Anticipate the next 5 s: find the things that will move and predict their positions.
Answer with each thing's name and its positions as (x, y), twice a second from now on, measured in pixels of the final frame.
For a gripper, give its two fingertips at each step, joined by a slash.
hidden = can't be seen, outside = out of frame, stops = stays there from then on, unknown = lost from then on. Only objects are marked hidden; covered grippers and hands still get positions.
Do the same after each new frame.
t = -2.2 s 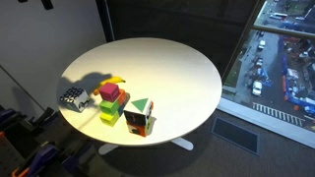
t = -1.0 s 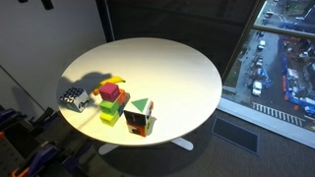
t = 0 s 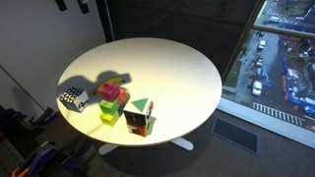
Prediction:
gripper: (86, 14)/(65, 12) (96, 27)/(75, 22) (109, 41)/(87, 37) (111, 48)/(89, 44) (110, 49)/(88, 45) (109, 59)/(87, 53) (112, 71)/(90, 65) (114, 78)/(93, 73) (115, 85)/(95, 80) (118, 89)/(98, 84) (120, 89)/(100, 84)

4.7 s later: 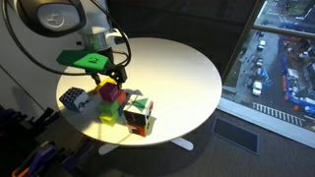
magenta cube: (109, 92) (109, 92) (109, 92) (108, 92) (107, 91) (103, 88) (93, 86) (83, 86) (75, 87) (69, 88) (66, 88)
gripper: (119, 89)/(100, 84) (120, 89)/(100, 84) (119, 89)/(100, 85) (115, 90)/(101, 87) (114, 90)/(103, 87) (110, 86)/(98, 84) (99, 82)/(88, 80) (89, 84)/(76, 83) (81, 85)/(69, 83) (75, 86)/(63, 83) (72, 86)/(60, 84)

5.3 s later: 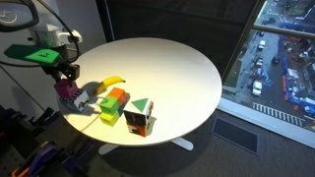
gripper: (72, 86)/(60, 84) (73, 86)/(61, 84) (72, 89)/(61, 86) (74, 89)/(62, 87) (77, 90)/(59, 86) (78, 89)/(58, 85) (79, 82)/(59, 78) (86, 73)/(66, 68) (95, 66)/(77, 60) (102, 63)/(85, 58) (103, 63)/(85, 58)

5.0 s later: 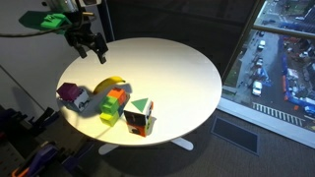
gripper: (103, 63)/(85, 58) (104, 63)/(87, 58) (112, 62)/(96, 56) (122, 69)/(107, 63) (124, 77)/(109, 70) (124, 83)/(109, 76) (126, 86)/(111, 80) (126, 88)/(111, 82) (125, 91)/(110, 85) (125, 94)/(110, 87) (124, 95)/(114, 91)

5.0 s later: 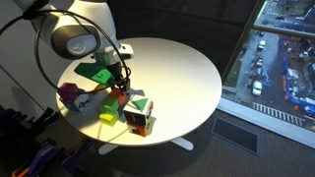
orange cube: (118, 96) (119, 96) (119, 93) (118, 87) (115, 79) (111, 72) (114, 70) (118, 69) (124, 74) (129, 81) (132, 87)
gripper: (124, 95)/(114, 91) (124, 95)/(115, 91) (125, 91)/(116, 88) (125, 85)/(115, 82) (123, 77)/(113, 74) (118, 69)/(108, 66) (120, 65)/(109, 61) (125, 66)/(114, 62) (133, 72)/(121, 67) (138, 79)/(126, 73) (139, 86)/(128, 79)

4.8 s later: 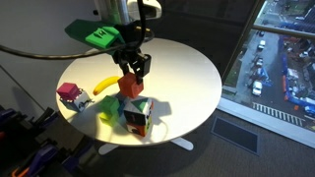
orange cube: (130, 85) (134, 89) (136, 92) (137, 94) stops
gripper: (139, 84)/(128, 77) (142, 87)/(131, 81) (145, 90)/(134, 83) (145, 92)/(134, 86) (144, 95)/(134, 88) (148, 95)/(130, 84) (148, 91)/(130, 80) (144, 76)/(125, 68) (130, 73)/(110, 66) (121, 82)/(101, 75) (118, 93)/(99, 85)

